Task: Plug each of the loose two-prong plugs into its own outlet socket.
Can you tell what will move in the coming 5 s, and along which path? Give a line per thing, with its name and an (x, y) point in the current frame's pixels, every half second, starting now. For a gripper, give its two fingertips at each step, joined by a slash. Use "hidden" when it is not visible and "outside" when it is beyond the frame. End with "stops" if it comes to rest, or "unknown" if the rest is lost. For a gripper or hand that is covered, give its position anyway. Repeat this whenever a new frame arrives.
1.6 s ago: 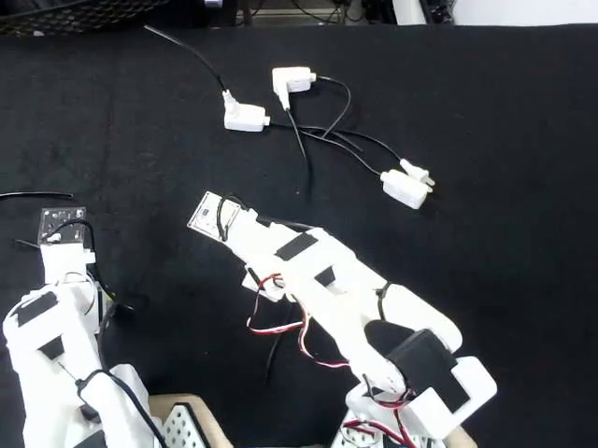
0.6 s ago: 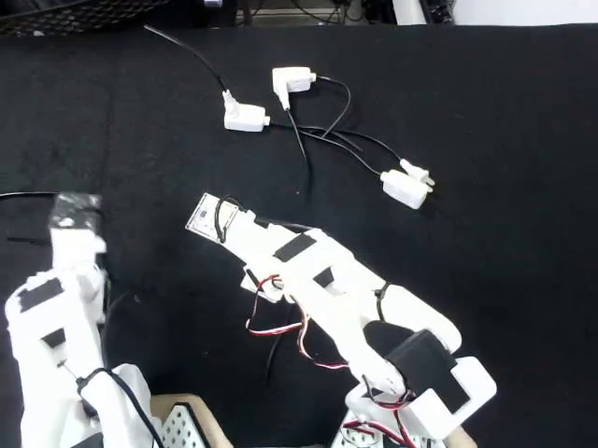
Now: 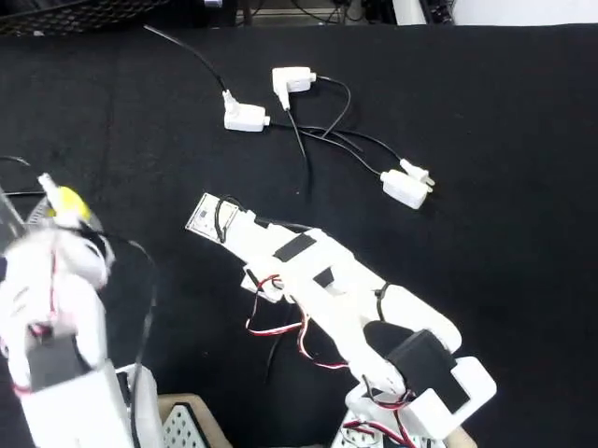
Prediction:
white two-prong plug with black cord: (55, 197) (101, 193) (115, 188) (88, 182) (93, 181) (97, 185) (106, 193) (119, 197) (138, 203) (164, 203) (163, 212)
white outlet socket with black cord: (269, 282) (269, 264) (273, 227) (278, 189) (270, 249) hidden (271, 282) stops
left gripper: (50, 193)/(63, 189) (94, 191)/(110, 186) (105, 188)/(123, 181) (76, 182)/(93, 173) (80, 182)/(97, 172) (91, 187)/(102, 176) (111, 196)/(111, 184) (127, 201)/(123, 188) (146, 207)/(141, 193) (171, 209)/(167, 195) (170, 217)/(165, 203)
right gripper: (258, 288)/(280, 269) (257, 270)/(282, 252) (259, 238)/(288, 222) (264, 210)/(297, 196) (266, 279)/(291, 257) (268, 295)/(290, 276) (256, 289)/(280, 270) (241, 291)/(258, 275) (223, 301)/(229, 289) (202, 302)/(207, 291) (232, 264)/(238, 255)

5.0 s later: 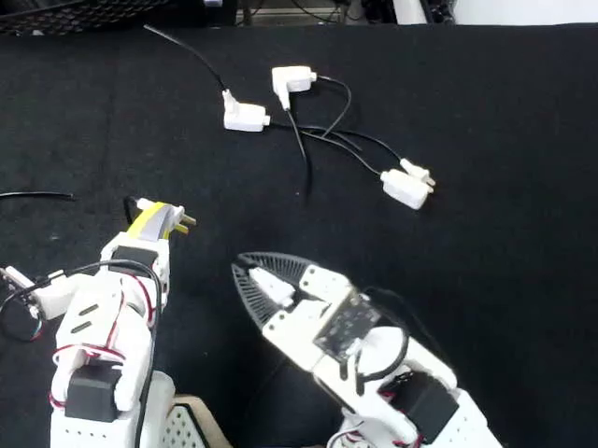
white two-prong plug with black cord: (163, 212) (178, 212) (193, 213) (197, 212) (198, 221) (203, 234) (207, 237) (207, 235) (210, 237) (218, 242) (221, 244)
left gripper: (170, 217)/(165, 203) (184, 219)/(181, 205) (199, 221)/(196, 206) (204, 221)/(201, 205) (206, 229)/(202, 213) (211, 240)/(206, 225) (215, 242)/(209, 228) (216, 240)/(210, 226) (219, 243)/(218, 229) (229, 249)/(227, 235) (232, 250)/(229, 236)
right gripper: (232, 264)/(238, 255) (232, 273)/(241, 263) (233, 281)/(243, 270) (253, 261)/(262, 251) (263, 252)/(272, 244) (260, 263)/(269, 255) (257, 264)/(266, 255) (253, 259)/(262, 250) (258, 242)/(267, 234) (260, 227)/(270, 218) (275, 217)/(284, 209)

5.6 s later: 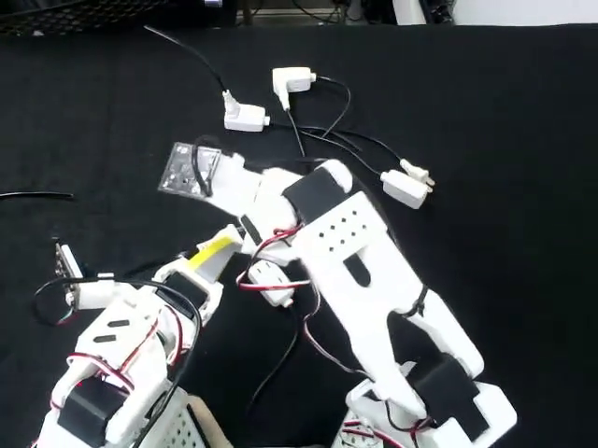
white two-prong plug with black cord: (220, 244) (207, 237) (194, 231) (190, 230) (195, 226) (193, 210) hidden hidden hidden hidden hidden
white outlet socket with black cord: (271, 282) (271, 282) (271, 282) (271, 282) (271, 282) (271, 282) (271, 282) (271, 282) (262, 297) stops
left gripper: (230, 250)/(228, 236) (218, 244)/(215, 231) (206, 239)/(202, 226) (200, 239)/(199, 226) (200, 236)/(206, 224) (195, 218)/(205, 207) (191, 228)/(203, 223) (187, 245)/(202, 246) (131, 246)/(145, 238) (124, 262)/(136, 252) (125, 264)/(136, 254)
right gripper: (263, 243)/(272, 234) (275, 239)/(284, 232) (287, 236)/(297, 229) (302, 232)/(312, 226) (310, 228)/(322, 224) (302, 228)/(316, 223) (289, 245)/(305, 237) (274, 266)/(292, 255) (257, 285)/(278, 272) (260, 274)/(278, 259) (256, 295)/(274, 276)

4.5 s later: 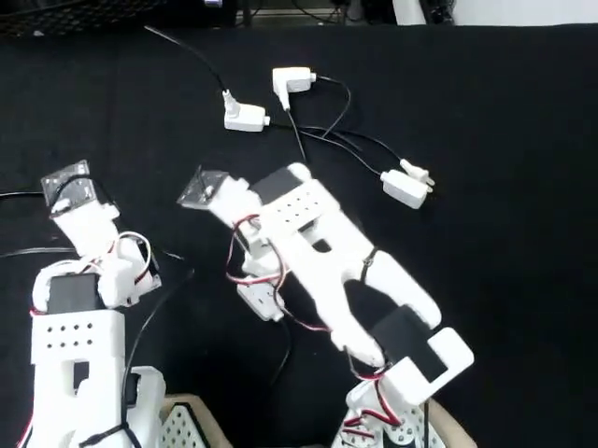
white outlet socket with black cord: (261, 298) (259, 300) (259, 300) (260, 288) (249, 267) (243, 259) stops
left gripper: (124, 262)/(136, 252) (125, 264)/(136, 254) (119, 268)/(130, 257) (113, 270)/(124, 259) (114, 269)/(126, 259) (113, 270)/(125, 259) (129, 265)/(141, 255) (158, 254)/(171, 250) (189, 243)/(204, 245) (188, 240)/(201, 232) (191, 210)/(201, 200)
right gripper: (260, 274)/(278, 259) (256, 295)/(274, 276) (257, 307)/(270, 284) (264, 297)/(265, 272) (258, 276)/(251, 250) (241, 242)/(233, 219) (299, 203)/(304, 187) (327, 205)/(339, 194) (344, 217)/(359, 212) stops

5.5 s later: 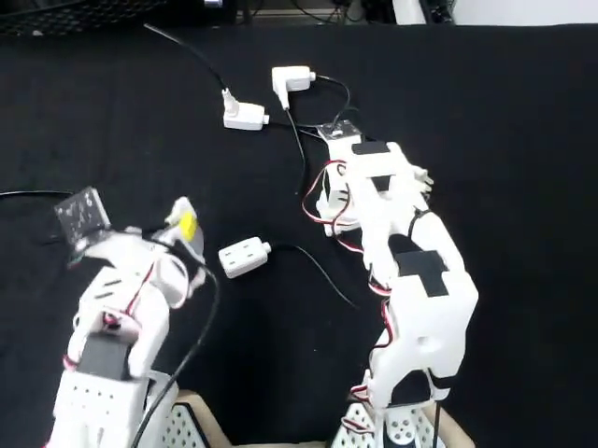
white two-prong plug with black cord: (180, 215) (192, 246) hidden hidden hidden hidden hidden hidden hidden hidden hidden
white outlet socket with black cord: (243, 258) (243, 258) (243, 258) (243, 258) (243, 258) (243, 258) (238, 260) (220, 269) (216, 270) (208, 273) (206, 274)
left gripper: (180, 224)/(189, 213) (192, 256)/(199, 244) (202, 250)/(212, 239) (210, 246)/(221, 236) (207, 253)/(218, 243) (202, 256)/(213, 245) (178, 258)/(190, 248) (185, 264)/(197, 254) (185, 263)/(197, 254) (182, 265)/(194, 256) (181, 258)/(193, 249)
right gripper: (344, 217)/(359, 212) (344, 217)/(359, 212) (344, 217)/(359, 212) (344, 217)/(359, 212) (343, 218)/(358, 212) (341, 219)/(356, 214) (294, 237)/(308, 229) (259, 257)/(272, 248) (253, 258)/(267, 248) (245, 260)/(259, 251) (264, 243)/(279, 236)

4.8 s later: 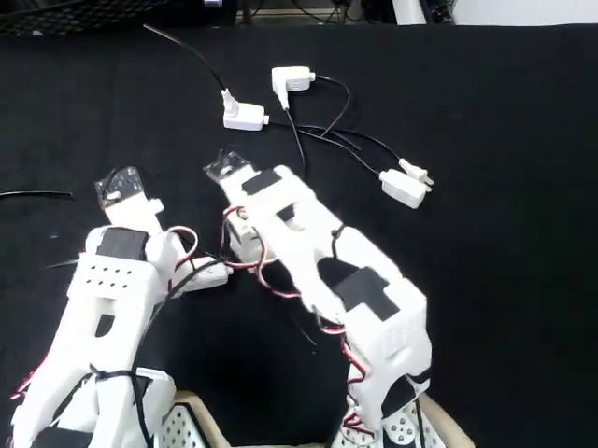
left gripper: (177, 265)/(189, 256) (187, 246)/(200, 238) (186, 259)/(200, 253) (182, 263)/(196, 257) (175, 259)/(189, 252) (183, 261)/(197, 255) (184, 263)/(198, 257) (182, 266)/(196, 259) (186, 271)/(199, 262) (187, 269)/(201, 261) (192, 269)/(206, 263)
right gripper: (243, 259)/(257, 250) (296, 218)/(311, 214) stops

